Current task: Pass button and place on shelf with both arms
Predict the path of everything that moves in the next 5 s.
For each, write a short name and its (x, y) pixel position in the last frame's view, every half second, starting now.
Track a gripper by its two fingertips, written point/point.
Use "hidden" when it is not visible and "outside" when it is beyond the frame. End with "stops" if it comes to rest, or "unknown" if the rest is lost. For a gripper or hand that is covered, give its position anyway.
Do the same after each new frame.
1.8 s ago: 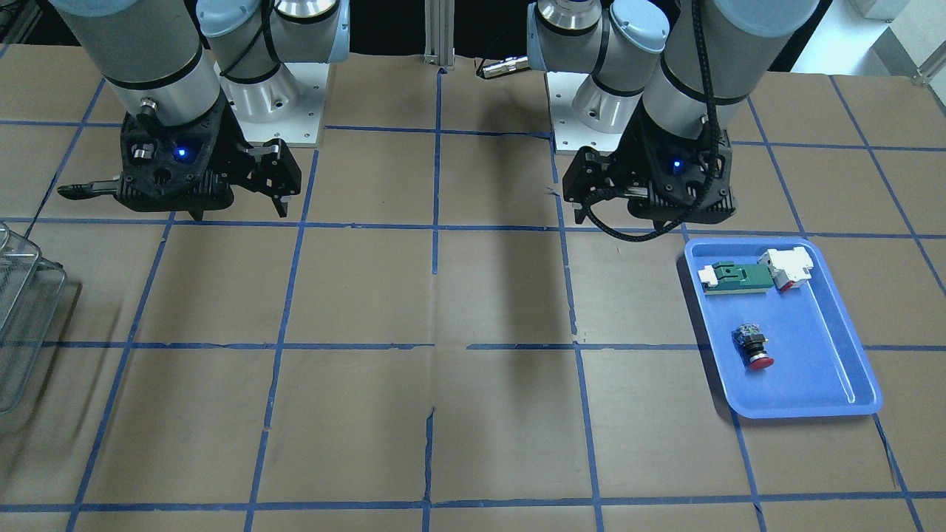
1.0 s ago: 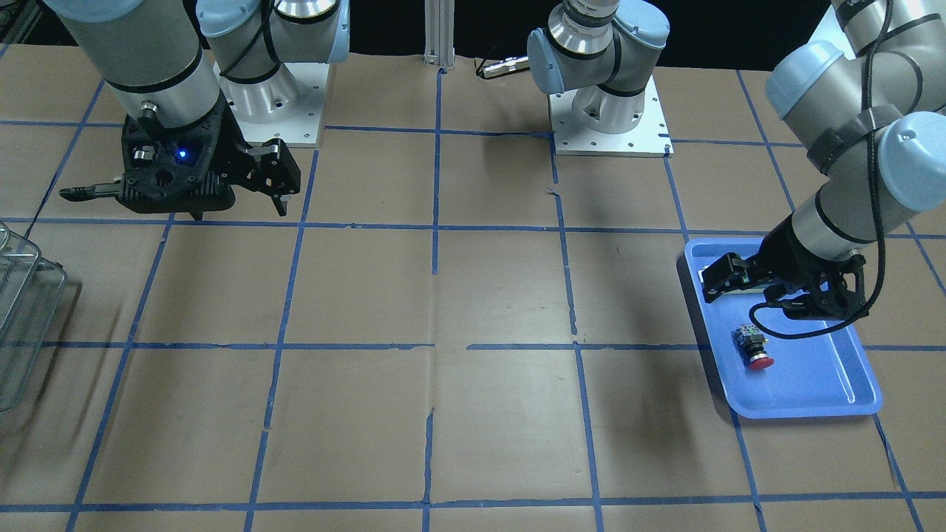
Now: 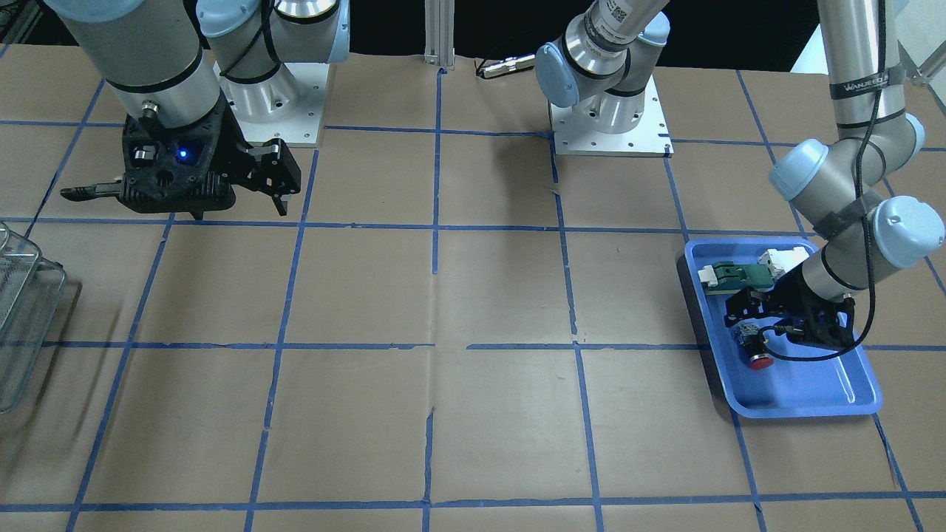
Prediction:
red-capped push button: (754, 347) (760, 354) (766, 360) (773, 366) (717, 375) (564, 348) (465, 295) (397, 235) (328, 174) (317, 163) (311, 158)
robot's left gripper: (771, 331)/(726, 324) (764, 338)/(722, 331) (758, 340)/(737, 337) (774, 357)/(751, 349) (731, 375)/(709, 356) (574, 368)/(566, 343) (444, 301)/(444, 276) (357, 220)/(363, 196) (343, 194)/(349, 169) (333, 192)/(340, 167) (328, 188)/(335, 163)
robot's right gripper: (284, 207)/(207, 210) (285, 207)/(209, 210) (283, 205)/(207, 209) (268, 178)/(185, 182) (281, 156)/(202, 180) (287, 143)/(221, 190) (261, 149)/(219, 209) (263, 156)/(242, 217) (261, 143)/(247, 202) (289, 124)/(278, 181) (298, 102)/(287, 159)

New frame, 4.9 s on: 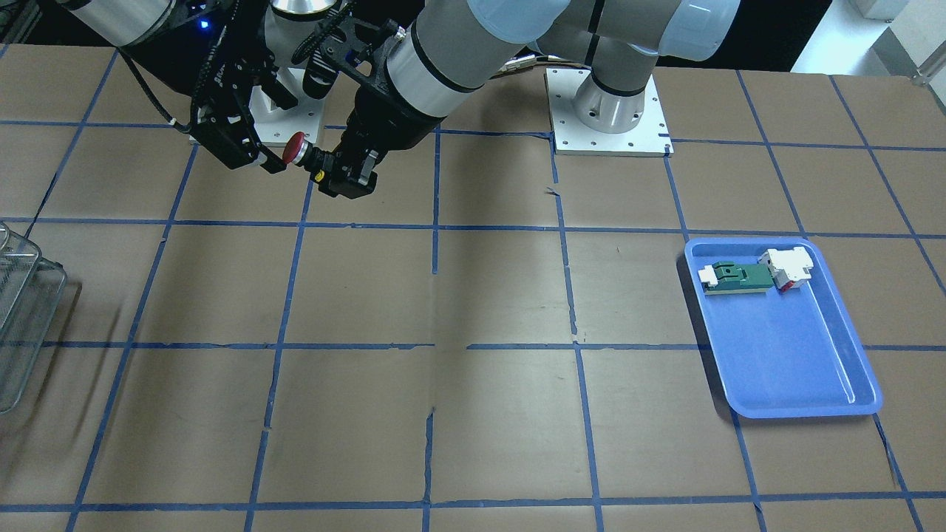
red-capped push button: (312, 158) (309, 157) (306, 155) (307, 154) (307, 154) (305, 153) (304, 150) (303, 149) (301, 145) (298, 137) (294, 129)
robot's right gripper: (297, 105)/(287, 162) (296, 99)/(280, 157) (295, 96)/(277, 154) (303, 91)/(282, 150) (309, 94)/(289, 154) (305, 100)/(284, 158) (310, 104)/(290, 164) (313, 106)/(294, 163) (315, 112)/(299, 158) (315, 126)/(307, 151) (314, 126)/(307, 148)

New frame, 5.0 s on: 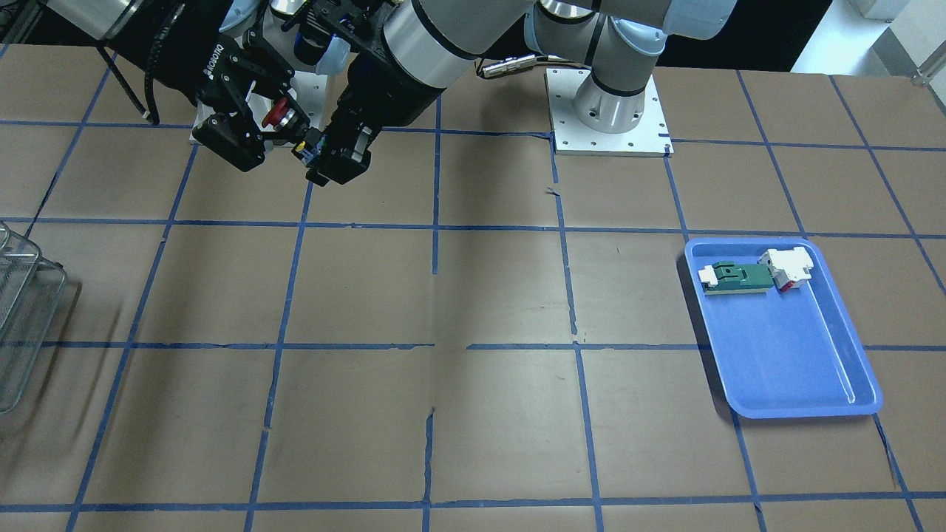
red-capped push button: (294, 129) (294, 134) (288, 140) (168, 170) hidden hidden hidden hidden hidden hidden hidden
robot's left gripper: (317, 177)/(325, 147) (319, 185)/(333, 135) (347, 189)/(357, 132) (452, 193)/(435, 129) (572, 217)/(513, 166) (637, 218)/(564, 202) (656, 205)/(585, 200) stops
robot's right gripper: (314, 126)/(307, 148) (313, 127)/(306, 149) (303, 136)/(297, 157) (188, 166)/(176, 186) outside outside outside outside outside outside (68, 153)/outside

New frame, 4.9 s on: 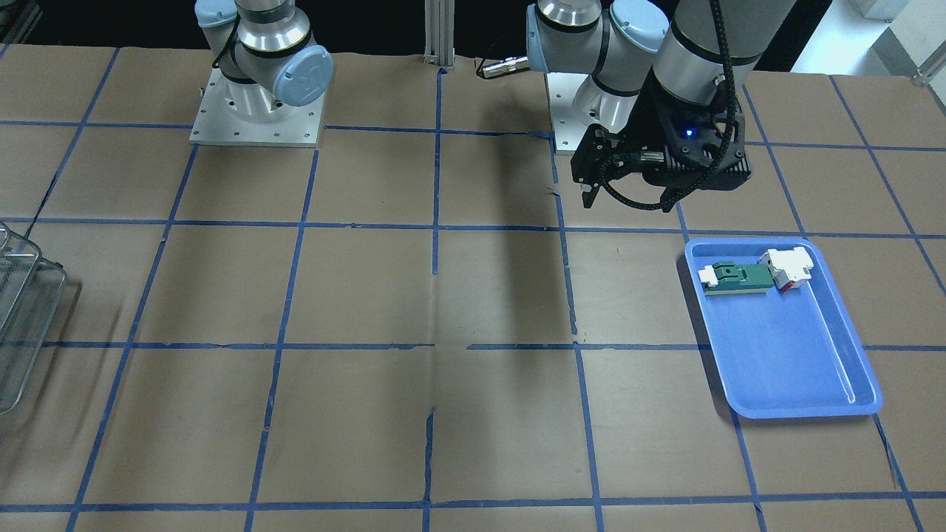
robot's right gripper: (24, 157)/outside (185, 141)/(113, 179) (267, 149)/(191, 174) (261, 176)/(176, 189) (259, 180)/(174, 186) (257, 182)/(173, 187) (242, 187)/(160, 187) (236, 171)/(156, 164) stops

